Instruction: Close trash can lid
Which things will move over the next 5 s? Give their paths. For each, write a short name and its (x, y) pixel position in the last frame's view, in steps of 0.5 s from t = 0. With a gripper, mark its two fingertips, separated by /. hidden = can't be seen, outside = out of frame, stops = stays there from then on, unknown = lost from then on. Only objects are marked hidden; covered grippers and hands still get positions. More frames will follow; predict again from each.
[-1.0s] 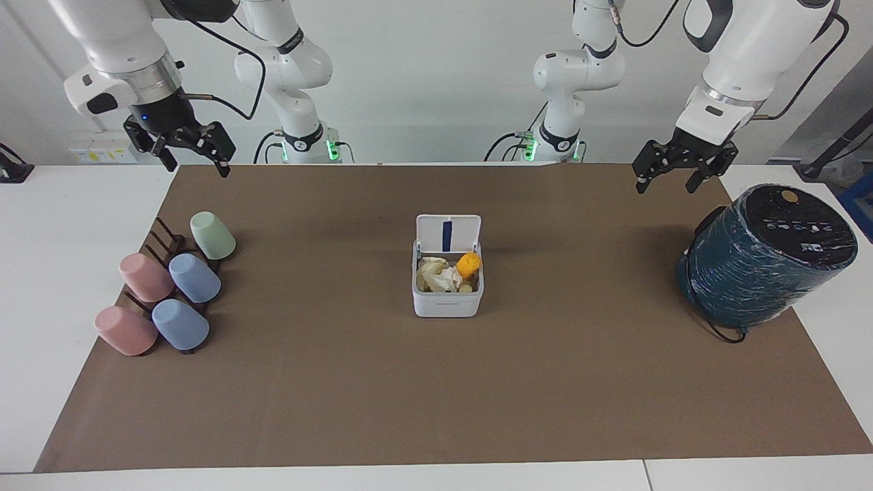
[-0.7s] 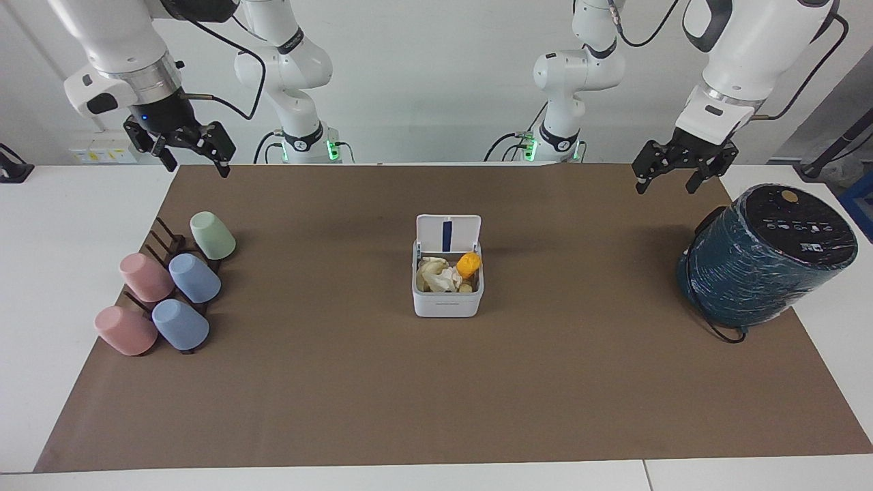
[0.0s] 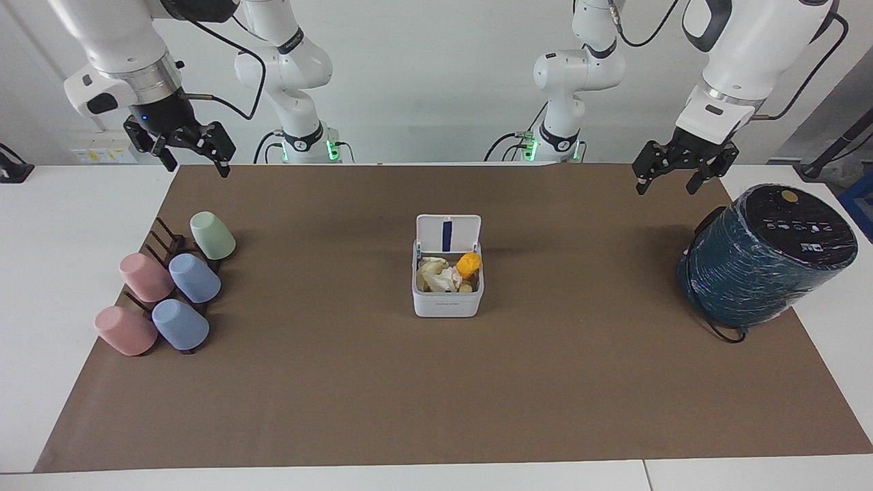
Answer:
white trash can lid: (447, 235) (447, 235) (447, 235) (447, 235) (447, 235) (447, 235) (447, 235) (447, 247) (447, 251) (447, 259) (447, 263)
robot's left gripper: (642, 190)/(689, 189) (629, 190)/(676, 189) (577, 187)/(622, 185) (526, 178)/(552, 175) (481, 181)/(482, 181) (456, 198)/(456, 198) (449, 221)/(449, 221) (459, 252)/(460, 252) (463, 266)/(463, 266) (457, 287)/(457, 287) (456, 290)/(456, 290)

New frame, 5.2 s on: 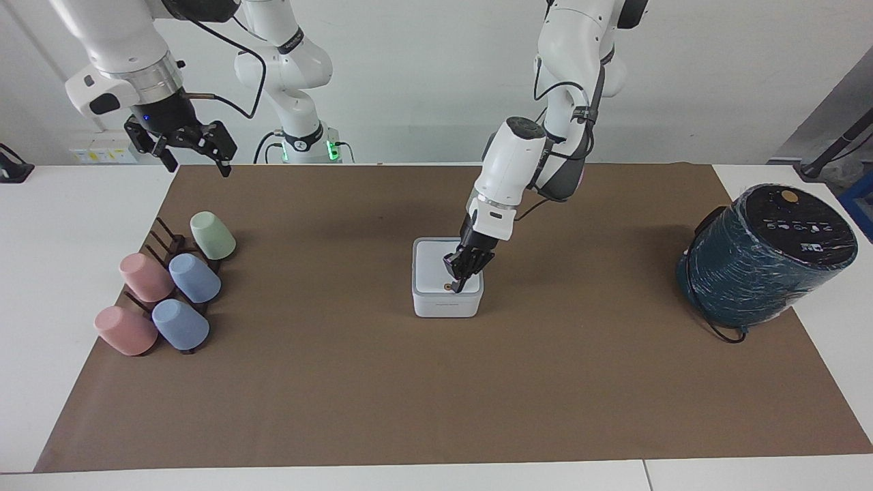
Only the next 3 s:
robot's left gripper: (455, 290)/(456, 290) (456, 288)/(456, 288) (498, 252)/(498, 252) (603, 209)/(603, 209) (637, 197)/(638, 197) (630, 196)/(652, 195) (617, 195)/(665, 194)

